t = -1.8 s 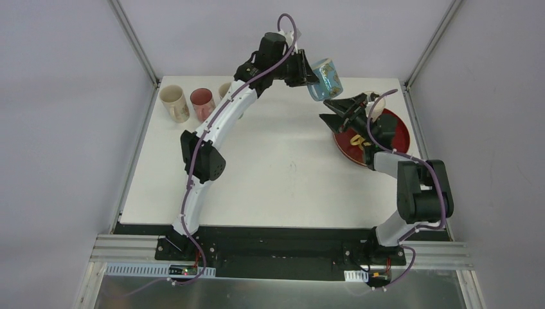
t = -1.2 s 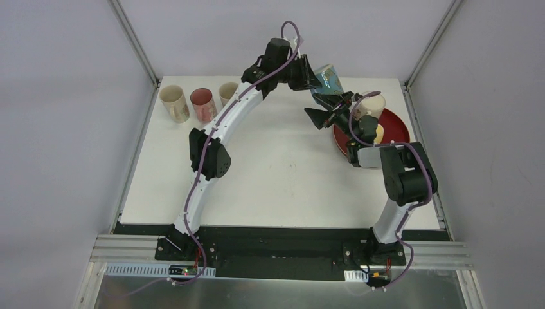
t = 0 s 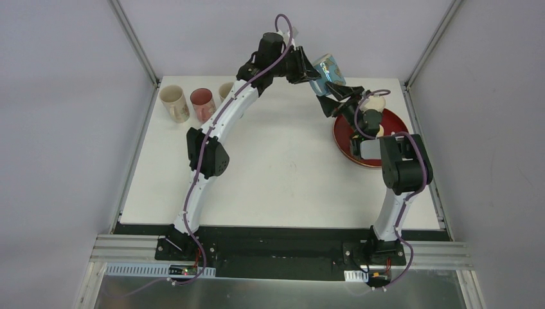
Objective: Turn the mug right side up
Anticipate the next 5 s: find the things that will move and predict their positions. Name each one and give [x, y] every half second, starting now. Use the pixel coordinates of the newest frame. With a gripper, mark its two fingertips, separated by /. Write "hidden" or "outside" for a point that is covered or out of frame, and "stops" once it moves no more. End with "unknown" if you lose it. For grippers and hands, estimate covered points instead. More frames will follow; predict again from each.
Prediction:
blue patterned mug: [327, 75] [329, 73] [330, 73] [330, 77] [329, 80] [328, 83] [325, 88] [323, 90] [320, 96] [316, 102] [306, 108]
robot's left gripper: [319, 77]/[322, 76] [320, 75]/[323, 74] [322, 79]/[325, 78] [321, 88]/[324, 86] [320, 92]/[323, 90] [319, 95]/[322, 93] [317, 102]/[321, 99] [316, 107]/[321, 102] [312, 110]/[318, 103] [304, 102]/[315, 90] [279, 90]/[291, 80]
robot's right gripper: [327, 82]/[319, 93] [326, 80]/[319, 90] [323, 83]/[318, 90] [325, 87]/[321, 93] [324, 90]/[320, 96] [323, 93]/[321, 97] [321, 99]/[320, 102] [321, 100]/[320, 104] [318, 103]/[317, 107] [316, 107]/[317, 111] [308, 113]/[310, 116]

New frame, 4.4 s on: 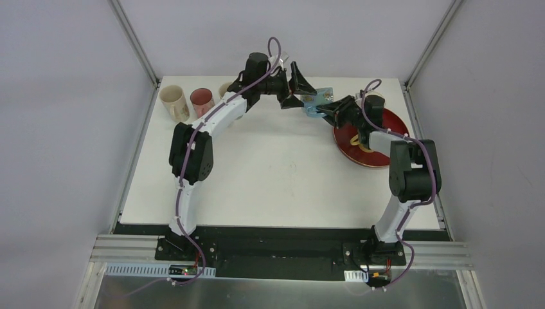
blue patterned mug: [318, 102] [307, 107] [298, 116] [287, 113] [277, 112] [269, 109] [267, 106] stops
robot's left gripper: [305, 103]/[316, 91] [281, 91]/[293, 81] [228, 67]/[240, 57] [173, 82]/[190, 73] [156, 120]/[178, 113] [156, 137]/[180, 132] stops
robot's right gripper: [317, 107]/[317, 111] [308, 113]/[310, 115] [299, 123]/[303, 124] [289, 119]/[293, 120] [280, 120]/[284, 119] [270, 117]/[274, 115] [269, 115]/[273, 113] [268, 114]/[272, 113] [266, 114]/[270, 113] [264, 115]/[271, 114] [260, 115]/[279, 111]

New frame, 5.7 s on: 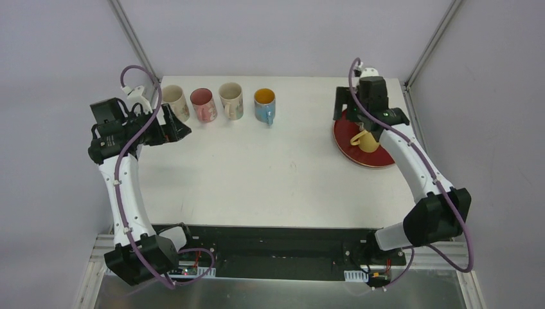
yellow mug: [367, 141] [367, 141] [366, 140] [362, 139] stops
robot's left gripper: [169, 131]/[191, 128] [214, 114]/[235, 121] [255, 108]/[274, 118] [290, 109]/[306, 121] [313, 120]/[325, 135] [330, 122]/[340, 138] [339, 125]/[346, 140] [348, 130]/[353, 142] [350, 137]/[351, 140] [351, 137]/[353, 141] [343, 134]/[351, 151]
robot's right gripper: [335, 111]/[359, 111] [367, 131]/[392, 135] [363, 128]/[384, 133] [358, 128]/[375, 133] [353, 129]/[370, 133] [369, 127]/[388, 132] [374, 132]/[392, 139] [374, 136]/[391, 144] [373, 136]/[390, 144] [373, 137]/[389, 145] [369, 147]/[386, 150]

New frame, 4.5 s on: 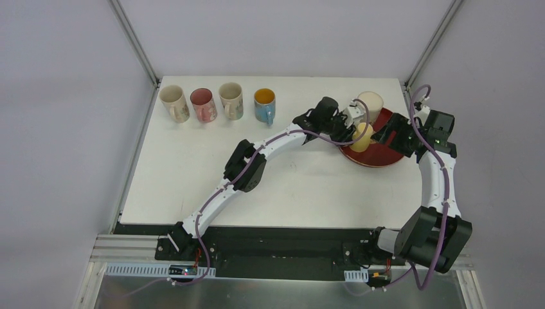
yellow mug: [360, 137] [359, 137] [358, 137] [355, 136] [354, 135] [349, 150] [345, 159] stops
red round tray: [371, 136] [371, 136] [371, 136] [371, 136] [371, 136] [367, 153] [364, 162] stops
cream mug: [368, 108] [368, 108] [368, 108] [367, 108] [366, 108] [365, 123] [363, 132] stops
robot's left gripper: [351, 136]/[354, 143] [342, 135]/[351, 152] [329, 128]/[339, 145] [290, 110]/[304, 123] [281, 113]/[295, 127] [276, 113]/[292, 128] [280, 116]/[295, 130] [309, 128]/[318, 148] [324, 146]/[328, 167] [336, 152]/[336, 173] [340, 154]/[340, 168]
robot's right gripper: [373, 137]/[389, 145] [368, 148]/[385, 150] [354, 154]/[369, 150] [347, 163]/[361, 157] [347, 171]/[361, 163] [338, 189]/[349, 178] [336, 203]/[346, 190] [350, 176]/[369, 162] [367, 162]/[393, 157] [379, 157]/[406, 157] [379, 156]/[406, 156]

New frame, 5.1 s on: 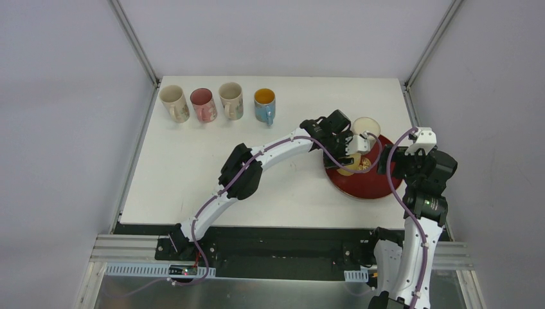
yellow mug: [348, 160] [348, 160] [349, 162] [348, 157] [344, 141] [326, 113] [307, 86] [294, 71] [294, 72] [299, 75] [306, 74]
robot's left gripper: [340, 153]/[340, 168] [340, 155]/[340, 166] [340, 157]/[340, 161] [341, 158]/[341, 162] [335, 140]/[337, 143] [329, 117]/[331, 119] [303, 90]/[306, 91] [280, 74]/[282, 74] [284, 78]/[287, 77] [292, 80]/[294, 78] [303, 79]/[305, 78]
robot's right gripper: [378, 156]/[405, 156] [378, 156]/[404, 156] [377, 156]/[404, 156] [379, 156]/[405, 157] [378, 152]/[403, 154] [373, 137]/[395, 140] [363, 119]/[376, 121] [324, 116]/[329, 118] [305, 96]/[304, 103] [298, 90]/[293, 100] [300, 91]/[295, 102]

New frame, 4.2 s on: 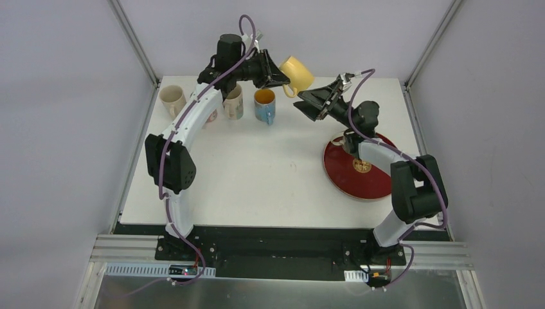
yellow mug: [295, 75] [302, 74] [309, 73] [317, 74] [318, 76] [319, 76] [319, 77] [319, 78] [321, 79] [328, 75] [325, 80]
robot's left gripper: [288, 81]/[290, 79] [296, 79]/[298, 77] [306, 79]/[307, 78] [309, 83]/[310, 81] [311, 84]/[312, 82] [311, 87]/[312, 85] [312, 88]/[313, 86] [312, 90]/[314, 88] [313, 94]/[318, 87] [309, 107]/[317, 98] [276, 91]/[286, 89]
robot's right gripper: [299, 92]/[295, 102] [299, 92]/[294, 102] [304, 88]/[299, 98] [310, 85]/[304, 94] [310, 87]/[305, 93] [309, 88]/[306, 93] [309, 90]/[308, 92] [309, 92]/[308, 94] [311, 92]/[310, 94] [319, 87]/[317, 89] [316, 94]/[316, 96]

